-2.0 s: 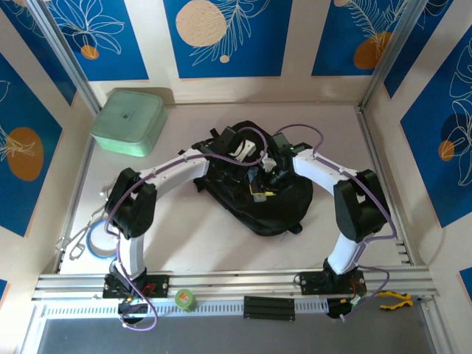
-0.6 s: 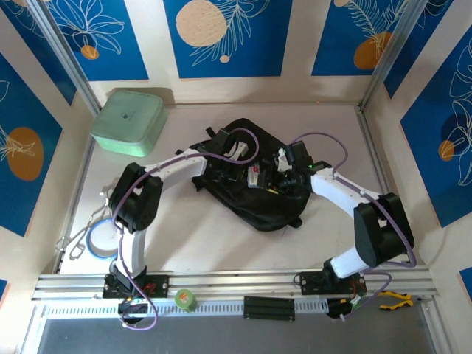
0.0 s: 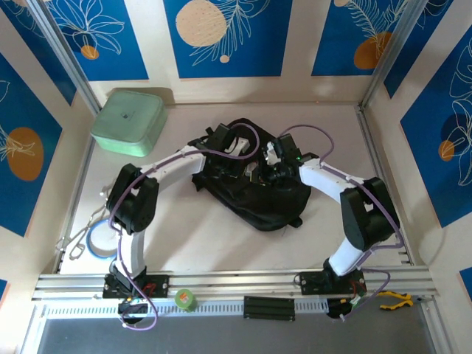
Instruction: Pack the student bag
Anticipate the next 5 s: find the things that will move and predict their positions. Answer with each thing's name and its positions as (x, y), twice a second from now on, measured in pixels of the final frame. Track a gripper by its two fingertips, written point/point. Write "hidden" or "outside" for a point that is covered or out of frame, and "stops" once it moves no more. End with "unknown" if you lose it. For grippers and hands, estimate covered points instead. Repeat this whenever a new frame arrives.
robot's left gripper: (242, 172)/(242, 172) (241, 169)/(241, 169) (241, 169)/(242, 170) (241, 169)/(242, 169) (227, 161)/(241, 165) (173, 179)/(196, 175) (154, 186)/(177, 177) (158, 186)/(180, 177) (160, 185)/(181, 175) (165, 181)/(185, 172) (202, 186)/(212, 177)
robot's right gripper: (253, 179)/(256, 180) (249, 170)/(250, 170) (257, 165)/(260, 167) (248, 162)/(248, 162) (259, 159)/(266, 161) (226, 177)/(240, 167) (227, 186)/(233, 176) (228, 183)/(232, 176) (225, 182)/(230, 175) (229, 177)/(229, 177) (234, 167)/(235, 167)

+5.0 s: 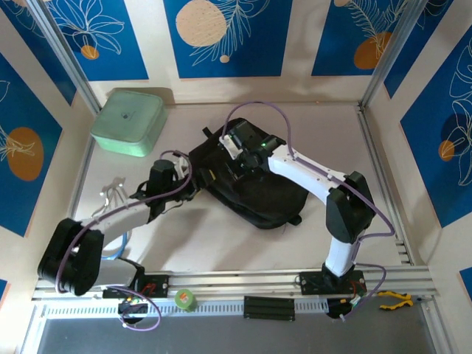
black backpack: (251, 173) (251, 173) (252, 173) (253, 173) (253, 173) (261, 166) (272, 157) (276, 153) stops
robot's left gripper: (204, 187)/(214, 177) (223, 185)/(228, 178) (229, 181)/(229, 181) (228, 184)/(228, 184) (228, 185)/(228, 185) (237, 159)/(238, 159) (238, 142)/(248, 139) (162, 149)/(187, 141) (111, 183)/(137, 170) (123, 180)/(149, 176) (137, 171)/(163, 172)
robot's right gripper: (235, 167)/(235, 167) (235, 167)/(236, 167) (240, 167)/(240, 167) (262, 154)/(263, 154) (276, 147)/(277, 147) (291, 141)/(292, 141) (292, 135)/(308, 141) (323, 137)/(349, 149) (322, 164)/(348, 174) (307, 167)/(334, 170) (299, 167)/(324, 166)

